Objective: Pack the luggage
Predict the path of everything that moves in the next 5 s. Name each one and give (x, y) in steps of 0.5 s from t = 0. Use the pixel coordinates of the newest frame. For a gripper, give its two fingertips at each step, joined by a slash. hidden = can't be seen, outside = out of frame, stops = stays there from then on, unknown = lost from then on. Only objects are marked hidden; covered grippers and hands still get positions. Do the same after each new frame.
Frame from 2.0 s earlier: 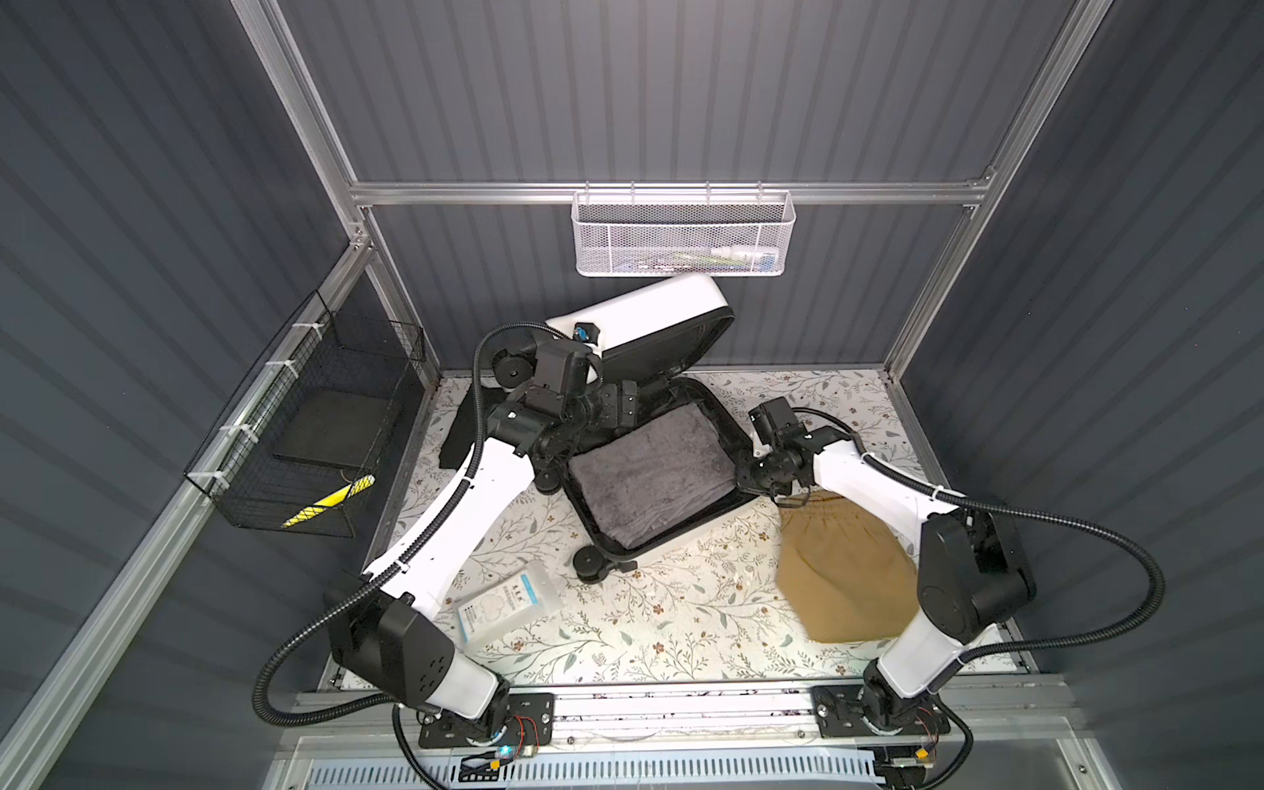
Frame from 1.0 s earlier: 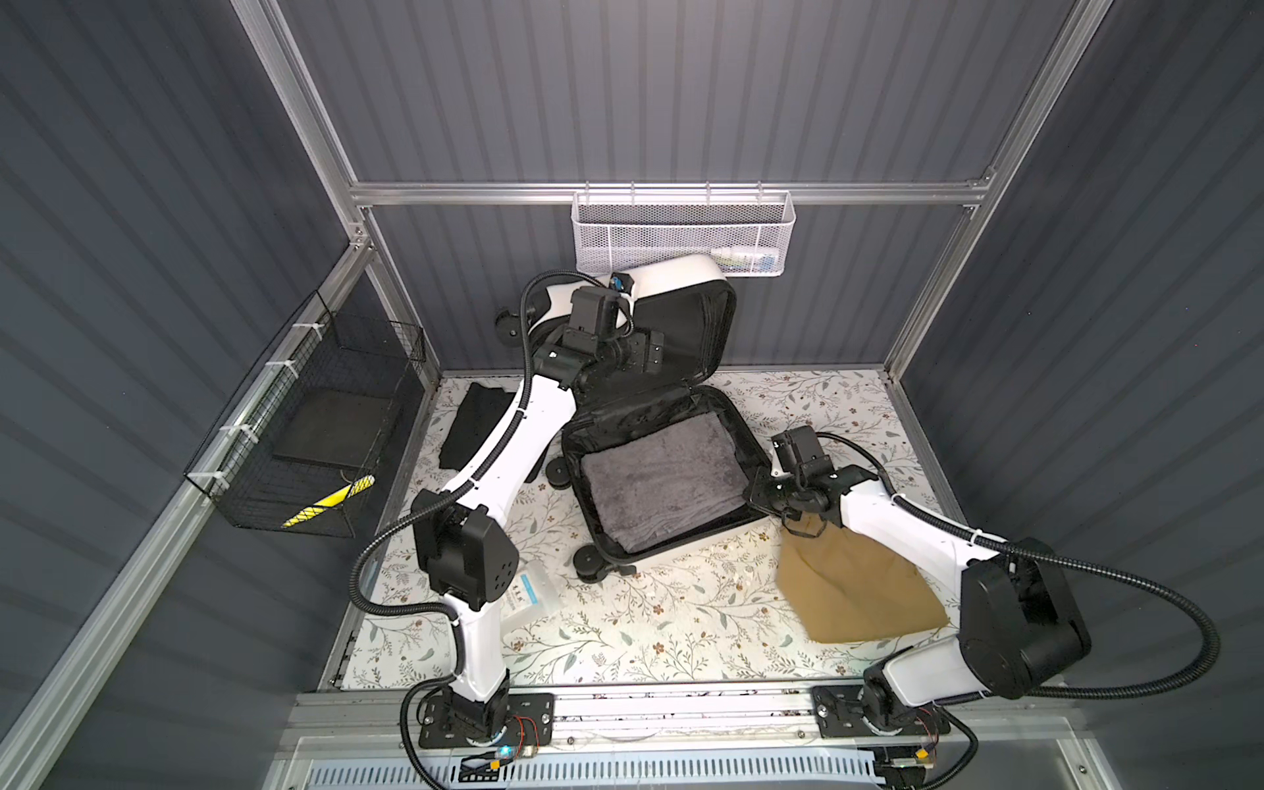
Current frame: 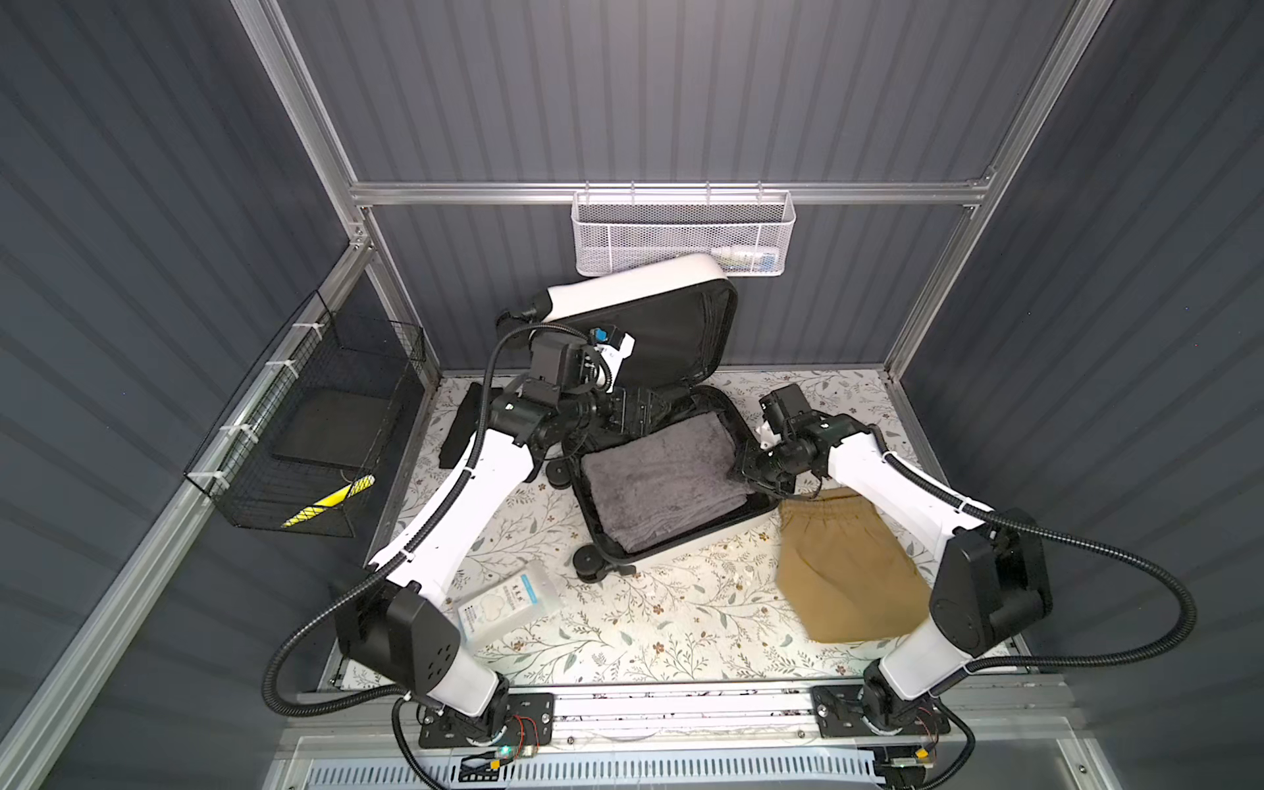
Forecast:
robot's left gripper: (626, 397)/(668, 407) (678, 480)/(723, 482) (753, 561)/(805, 565) (784, 576)/(834, 579) (796, 582)/(844, 585) (832, 581)/(863, 584) (841, 581)/(842, 582) (809, 562)/(813, 563) (777, 574)/(823, 585) (796, 592)/(840, 599) (816, 582)/(823, 583)
robot's right gripper: (726, 476)/(749, 485) (796, 481)/(823, 500) (842, 527)/(865, 556) (848, 536)/(868, 568) (847, 538)/(867, 569) (845, 543)/(865, 574) (845, 543)/(865, 574) (854, 521)/(874, 552) (849, 548)/(869, 580) stops

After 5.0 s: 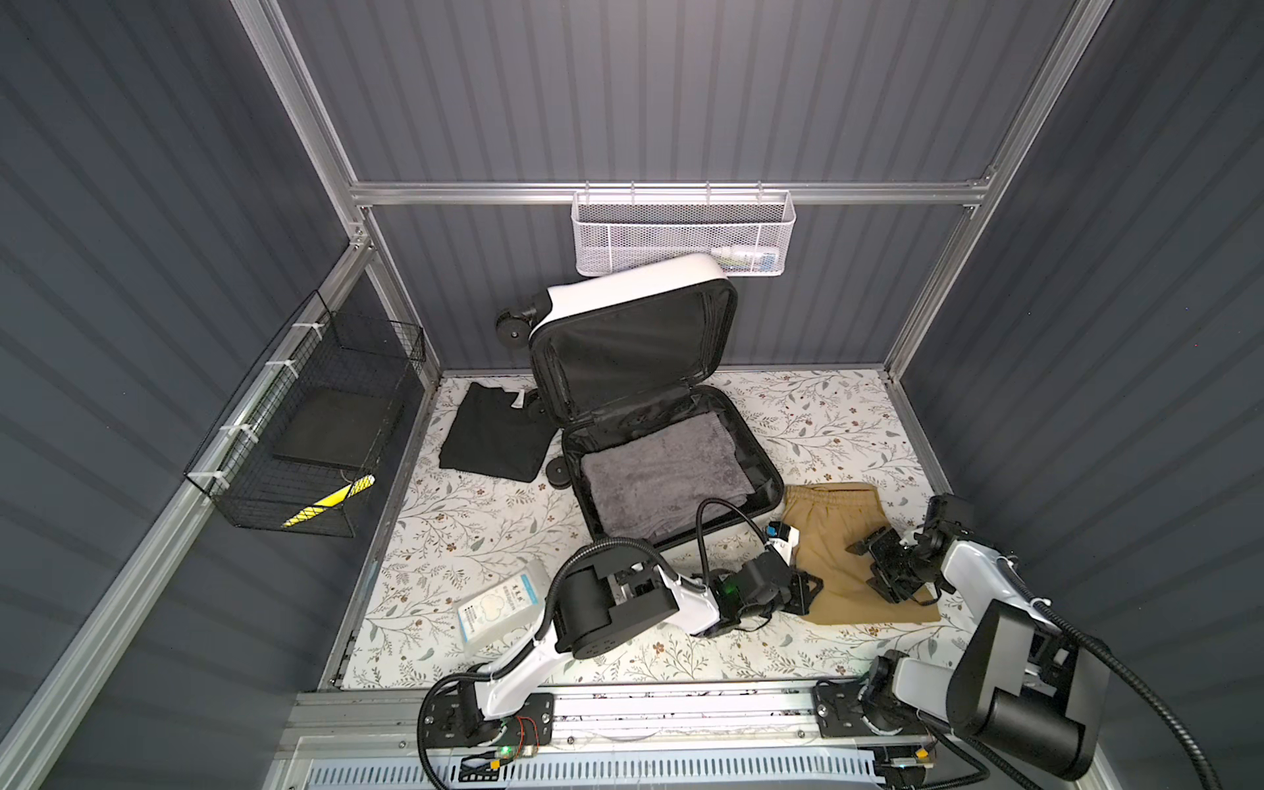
tan folded shorts: (855, 555) (846, 566) (843, 569) (845, 569) (863, 553) (816, 501) (762, 460) (692, 444) (674, 427) (672, 449) (685, 473)
robot's left gripper: (818, 582)/(821, 583) (804, 589)/(805, 589) (798, 594)/(800, 594) (802, 599)/(804, 599) (854, 568)/(856, 569) (823, 498)/(825, 498) (705, 477)/(707, 478) (645, 466)/(647, 466) (628, 412)/(630, 412) (631, 472)/(632, 472) (632, 502)/(657, 499)
robot's right gripper: (848, 550)/(867, 581) (867, 513)/(890, 555) (886, 536)/(912, 586) (867, 536)/(883, 574) (882, 529)/(882, 530) (886, 466)/(886, 468) (784, 426)/(785, 427) (714, 409)/(715, 410) (697, 362)/(697, 363) (698, 429)/(699, 430) (711, 429)/(714, 433)

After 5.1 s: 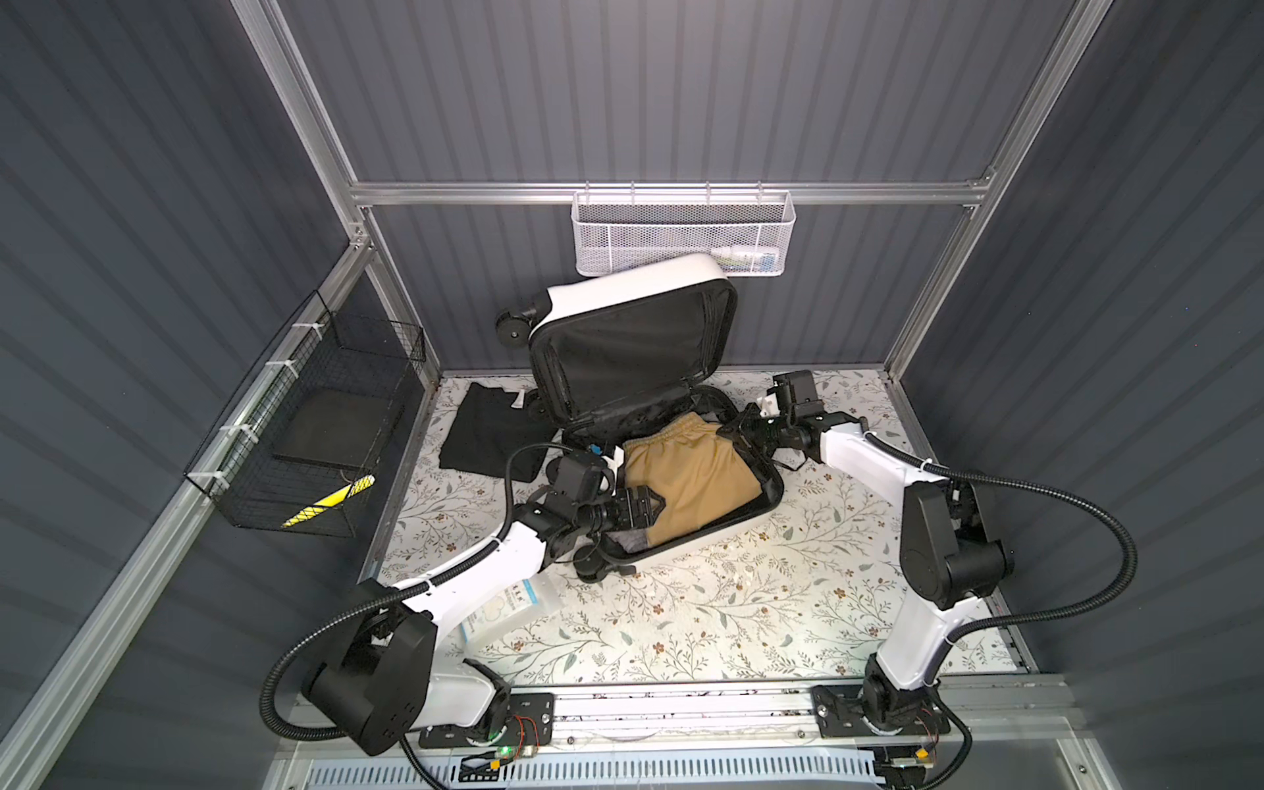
robot's left gripper: (625, 507)/(662, 502) (598, 482)/(642, 472) (608, 467)/(648, 456) (640, 457)/(651, 454) (641, 433)/(643, 432) (609, 439)/(643, 432) (618, 417)/(657, 409) (631, 466)/(669, 457) (582, 426)/(626, 416) (519, 420)/(563, 404) (536, 407)/(577, 394)
robot's right gripper: (716, 431)/(723, 439) (721, 424)/(740, 446) (723, 446)/(743, 466) (720, 445)/(739, 464) (712, 446)/(731, 465) (713, 423)/(737, 444) (717, 444)/(740, 465) (713, 456)/(735, 477) (758, 417)/(785, 435) (745, 444)/(776, 456) (754, 466)/(775, 474)

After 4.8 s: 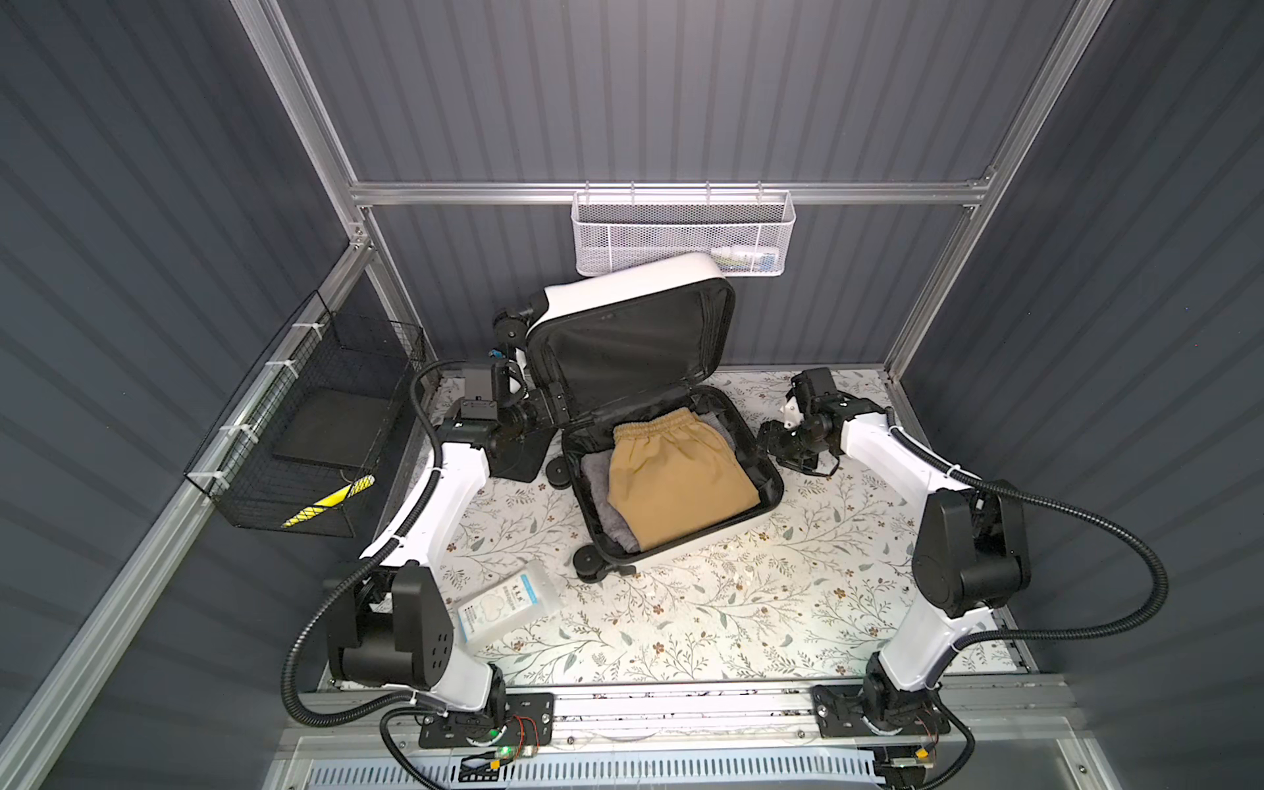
white hard-shell suitcase: (642, 415) (645, 413) (672, 409) (719, 405) (725, 404) (732, 403) stops
gray towel: (668, 482) (666, 482) (684, 483) (719, 482) (722, 480) stops
tan folded shorts: (681, 478) (680, 478) (697, 479) (729, 478) stops
robot's left gripper: (531, 410)/(573, 396) (540, 403)/(581, 391) (549, 388)/(588, 378) (591, 376)/(628, 370) (604, 377)/(641, 371) (552, 411)/(592, 397) (512, 472)/(556, 455) (517, 459)/(553, 454) (525, 466)/(557, 467) (526, 470)/(551, 471) (534, 479)/(535, 479)
robot's right gripper: (749, 452)/(776, 462) (762, 471)/(773, 474) (775, 487)/(784, 490) (822, 505)/(831, 511) (825, 500)/(843, 516) (834, 459)/(859, 485) (720, 480)/(748, 490) (696, 510)/(724, 515) stops

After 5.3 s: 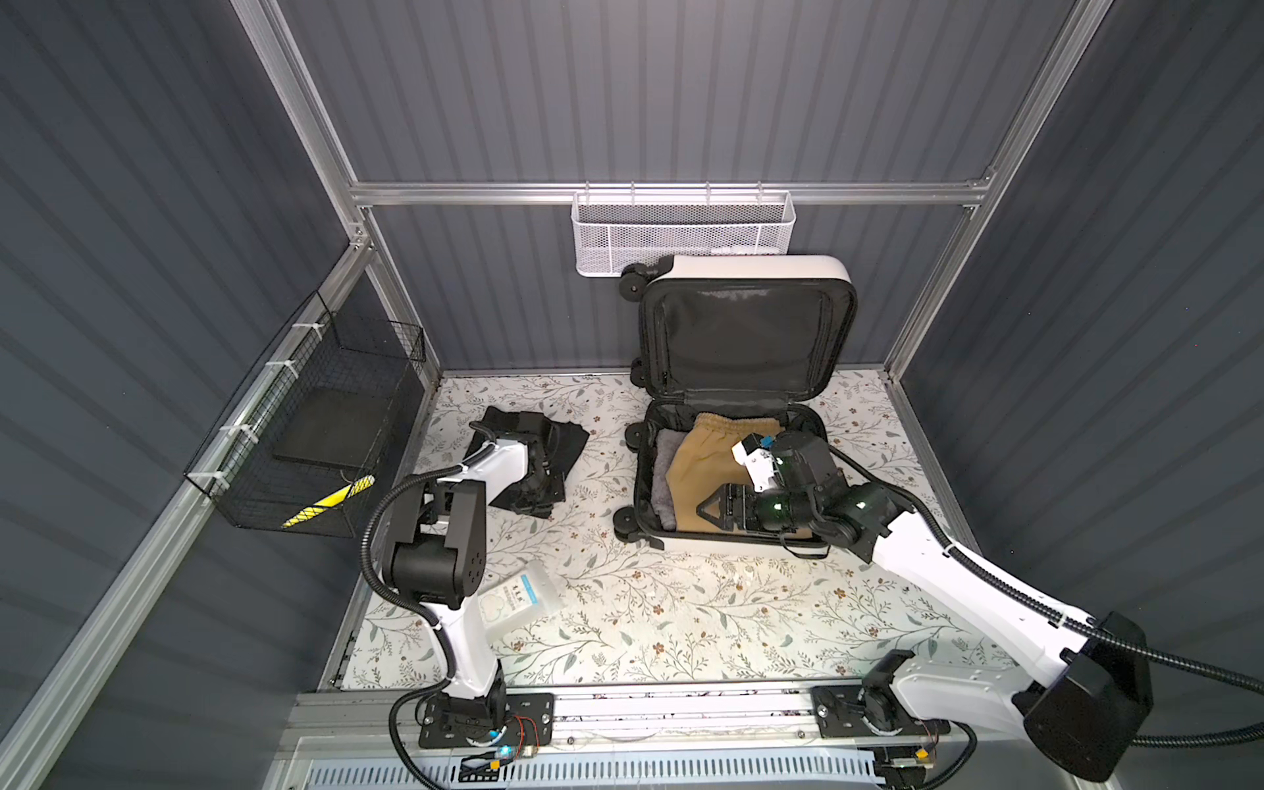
black folded T-shirt: (527, 460) (547, 492) (547, 492) (547, 492) (547, 492) (547, 492) (547, 492) (547, 492) (547, 492) (548, 490) (571, 472)
robot's left gripper: (549, 508)/(550, 508) (567, 503)/(600, 494) (497, 480)/(541, 468) (483, 475)/(530, 466) (480, 472)/(525, 465) (481, 473)/(524, 462) (490, 474)/(526, 464) (491, 472)/(526, 462) (494, 469)/(526, 460) (516, 463)/(517, 463) (518, 443)/(521, 441)
robot's right gripper: (697, 510)/(726, 515) (685, 515)/(714, 520) (641, 536)/(672, 536) (606, 546)/(641, 550) (588, 535)/(623, 545) (573, 528)/(608, 538) (568, 533)/(605, 543) (566, 533)/(602, 543) (563, 534)/(592, 543) (584, 527)/(586, 528) (581, 493)/(583, 494)

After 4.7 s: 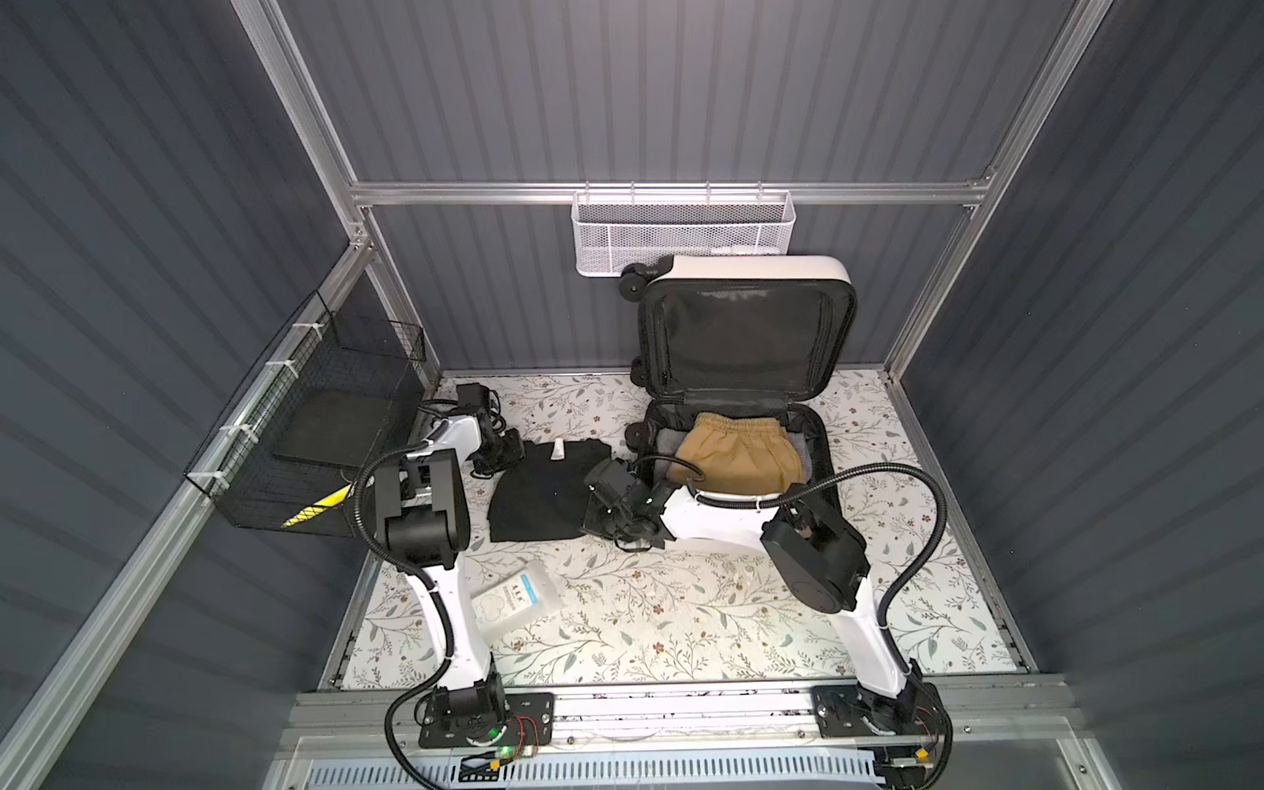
black folded T-shirt: (549, 490) (586, 460) (622, 431) (683, 416) (731, 444) (735, 466) stops
robot's left gripper: (516, 462)/(519, 461) (519, 428)/(523, 426) (540, 395)/(543, 393) (631, 368)/(635, 366) (686, 403)/(690, 402) (683, 437)/(687, 436) (653, 418)/(696, 409) (690, 392)/(730, 382) (692, 434)/(730, 425) (665, 417)/(707, 409) (545, 497)/(592, 475)
robot's right gripper: (584, 523)/(585, 523) (581, 466)/(583, 467) (621, 436)/(622, 437) (743, 435)/(744, 436) (800, 485)/(801, 486) (790, 517)/(794, 521) (798, 500)/(819, 519) (768, 483)/(786, 499) (755, 499)/(773, 516) (770, 475)/(795, 497) (784, 451)/(813, 478)

